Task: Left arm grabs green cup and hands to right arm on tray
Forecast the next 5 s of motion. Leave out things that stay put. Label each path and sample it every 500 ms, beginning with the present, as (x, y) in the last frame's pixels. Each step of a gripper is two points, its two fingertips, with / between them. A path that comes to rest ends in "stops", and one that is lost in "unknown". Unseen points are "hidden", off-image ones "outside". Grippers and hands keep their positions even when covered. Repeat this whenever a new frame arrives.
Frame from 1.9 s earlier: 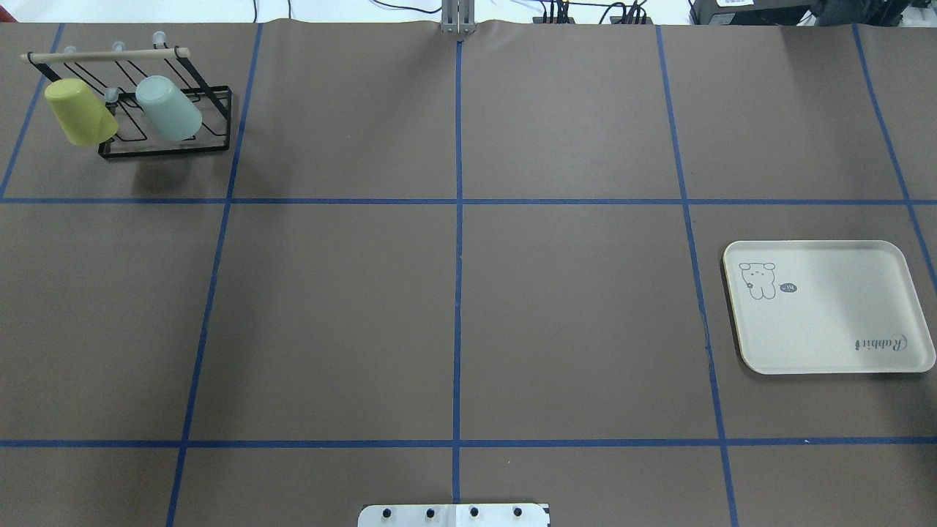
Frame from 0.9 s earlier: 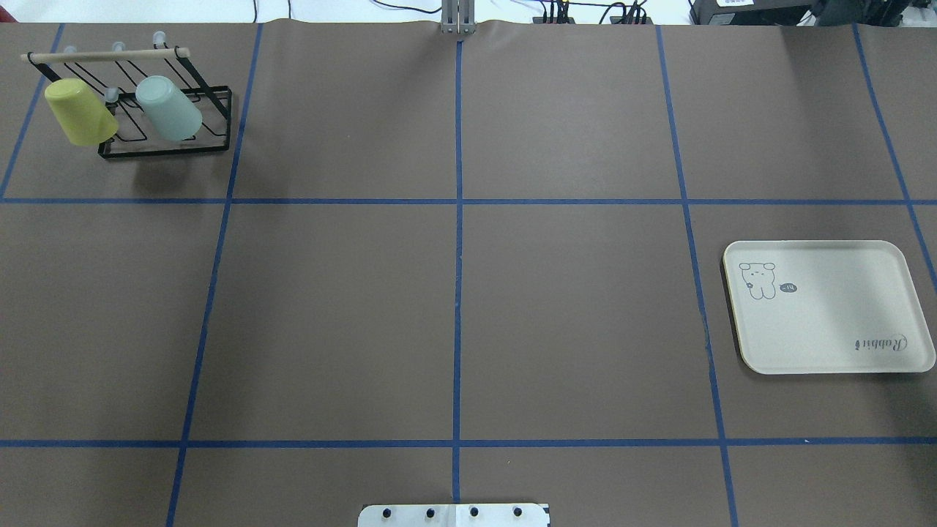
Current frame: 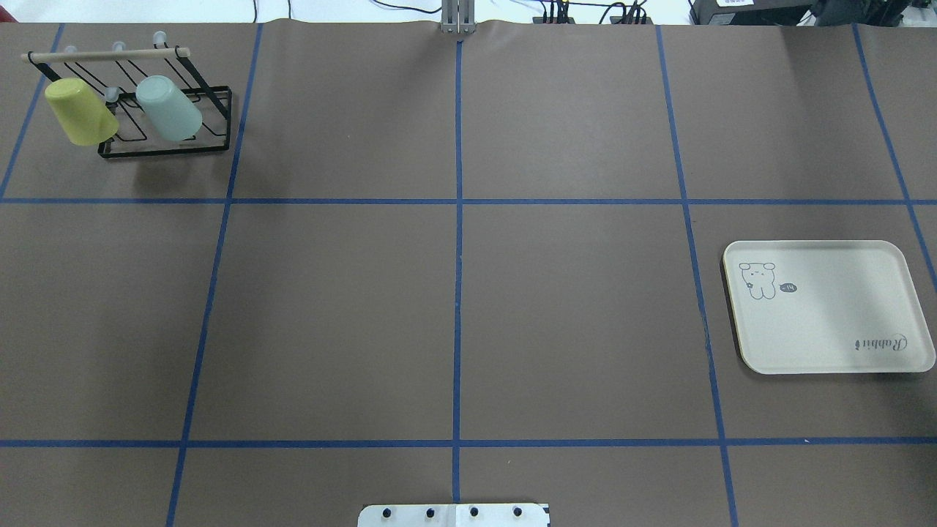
pale green cup: (168, 108) (168, 108) (168, 108) (168, 108) (168, 108) (168, 108) (171, 109) (164, 106) (151, 100) (139, 94) (130, 83)
robot's left gripper: outside outside (4, 101)/(56, 116) (72, 88)/(128, 97) (117, 88)/(172, 94) (136, 96)/(190, 102) (143, 103)/(190, 108) (144, 104)/(187, 109) (140, 94)/(178, 98) (113, 85)/(152, 90) (92, 80)/(134, 82)
robot's right gripper: outside (936, 177)/outside (887, 170)/(934, 153) (878, 176)/(924, 159) stops

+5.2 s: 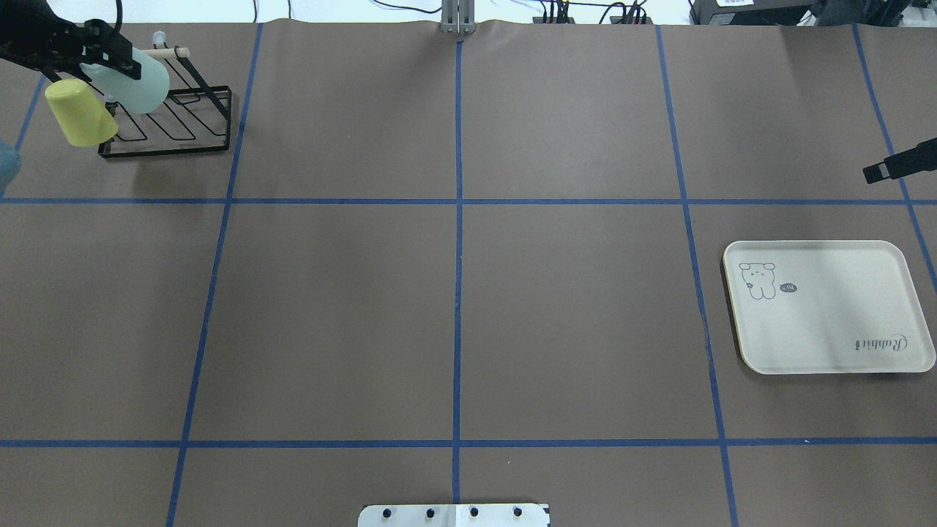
pale green cup: (127, 78) (157, 66) (219, 76) (275, 107) (311, 174) (341, 207) (364, 193) (380, 199) (393, 215) (401, 224) (405, 230)
robot's left gripper: (94, 75)/(137, 74) (124, 68)/(163, 55) (197, 88)/(229, 65) (254, 126)/(277, 93) (280, 189)/(302, 157) (319, 256)/(344, 227) (343, 235)/(359, 191) (358, 224)/(364, 168) (373, 249)/(381, 195) (375, 252)/(384, 199) (379, 256)/(389, 205)
robot's right gripper: (866, 173)/(912, 159) (805, 140)/(847, 148) (723, 102)/(756, 132) (665, 115)/(681, 149) (608, 163)/(608, 193) (544, 203)/(536, 234) (540, 228)/(518, 257) (544, 224)/(513, 255) (532, 209)/(501, 244) (496, 184)/(473, 226) (478, 169)/(459, 214)

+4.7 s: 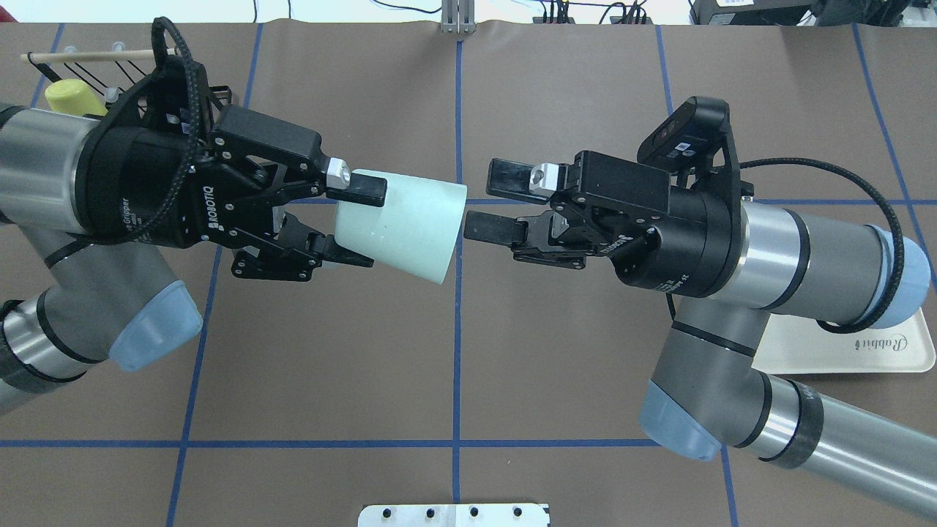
pale green cup: (401, 224) (407, 233) (413, 239) (417, 239) (420, 234) (425, 223) (447, 190) (503, 159) (561, 144) (642, 153) (721, 177)
robot's left gripper: (376, 252)/(385, 200) (380, 260)/(391, 208) (386, 267)/(397, 216) (390, 269)/(402, 218) (391, 268)/(403, 217) (387, 271)/(401, 205) (379, 265)/(394, 200) (374, 263)/(391, 200) (373, 255)/(394, 199) (360, 247)/(397, 207) (323, 238)/(369, 215)
robot's right gripper: (487, 178)/(466, 221) (476, 168)/(458, 213) (461, 167)/(451, 210) (447, 169)/(442, 207) (433, 186)/(432, 205) (429, 189)/(430, 196) (455, 168)/(455, 170) (509, 133)/(509, 135) (551, 116)/(553, 118) (620, 131)/(622, 133) (689, 166)/(692, 166)

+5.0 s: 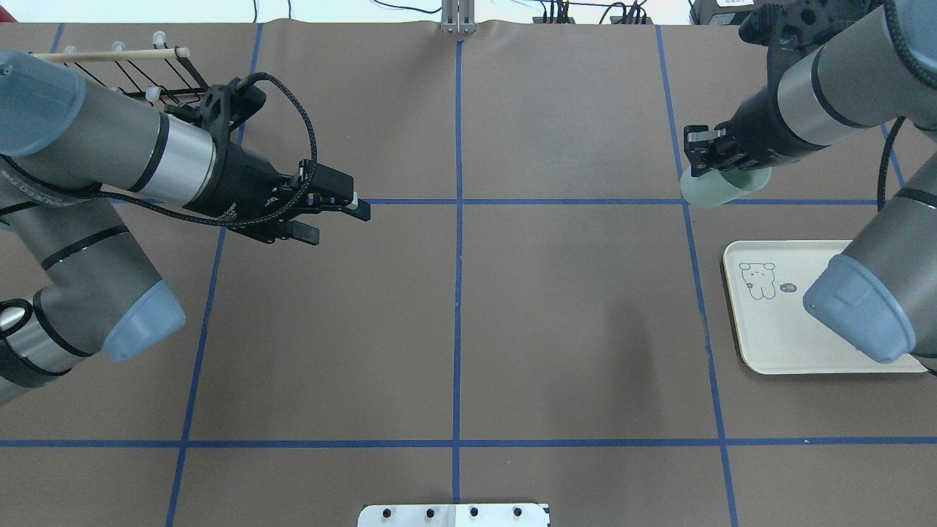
pale green cup: (725, 179) (775, 205) (826, 231) (875, 256) (868, 261) (861, 266) (854, 271) stops
robot's left gripper: (320, 237)/(366, 215) (220, 211)/(268, 208) (66, 198)/(115, 212) outside outside outside outside outside outside outside outside
robot's right gripper: (693, 168)/(696, 169) (776, 217)/(779, 217) (838, 252)/(841, 251) (852, 265)/(855, 264) (848, 266)/(850, 265) (837, 275)/(840, 274) (817, 284)/(841, 277) (818, 281)/(865, 267) (862, 241)/(915, 222) outside outside

